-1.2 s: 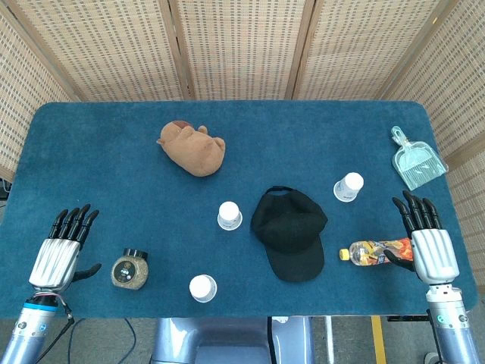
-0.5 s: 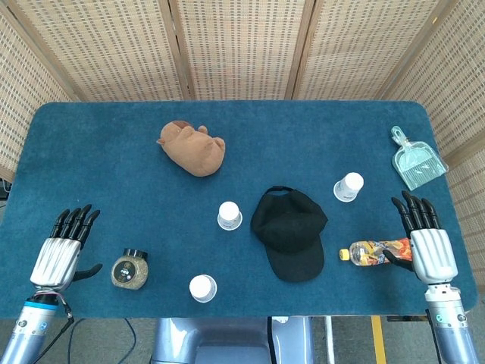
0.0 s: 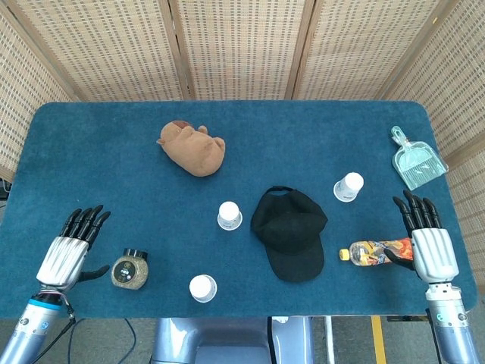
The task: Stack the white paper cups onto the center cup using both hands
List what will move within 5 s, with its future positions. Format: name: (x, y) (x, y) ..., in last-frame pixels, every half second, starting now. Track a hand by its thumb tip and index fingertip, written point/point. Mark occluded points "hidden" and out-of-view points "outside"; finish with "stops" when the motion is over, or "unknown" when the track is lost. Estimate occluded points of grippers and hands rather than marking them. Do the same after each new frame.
white paper cup: (202, 288) (202, 288) (202, 288) (202, 288) (202, 288) (200, 289) (201, 276) (209, 242) (224, 220) (230, 215) (230, 215)
left robot hand: (109, 266)/(110, 212) (136, 272)/(154, 231) (160, 283)/(185, 254) (180, 293)/(207, 265) (189, 298)/(216, 273) (189, 300)/(214, 277) (191, 287)/(211, 264) (199, 254)/(216, 231) (215, 231)/(230, 208) (221, 225)/(242, 193) (189, 227)/(207, 184)
right robot hand: (384, 249)/(393, 197) (385, 248)/(395, 196) (387, 247)/(399, 195) (392, 245)/(407, 192) (397, 243)/(416, 190) (401, 242)/(420, 189) (402, 242)/(421, 189) (404, 241)/(425, 187) (408, 239)/(430, 186) (410, 238)/(433, 185) (406, 238)/(427, 186)

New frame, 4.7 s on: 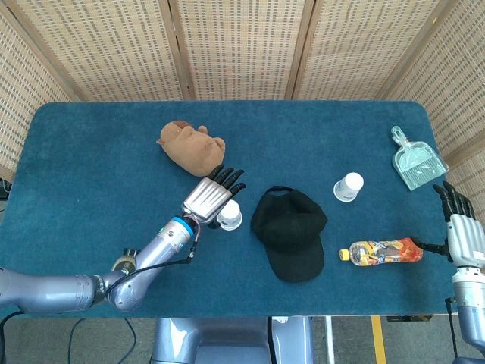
white paper cup: (349, 187) (349, 187) (349, 187) (349, 187) (349, 187) (349, 187) (346, 190) (330, 186) (300, 190) (258, 206) (239, 209)
left robot hand: (219, 225)/(245, 186) (168, 228)/(182, 182) (120, 249)/(123, 202) (99, 252)/(96, 204) (95, 248)/(91, 201) (97, 248)/(93, 201) (98, 248)/(95, 201) (99, 249)/(96, 202) (99, 251)/(96, 202) (97, 250)/(93, 202) (95, 249)/(92, 201)
right robot hand: (411, 237)/(434, 185) (402, 239)/(422, 187) (379, 229)/(386, 184) (355, 209)/(354, 170) (351, 200)/(350, 165) (355, 199)/(354, 171) (350, 199)/(350, 174) (334, 196)/(334, 171) (305, 201)/(303, 176) (265, 213)/(259, 191) (247, 217)/(239, 195)

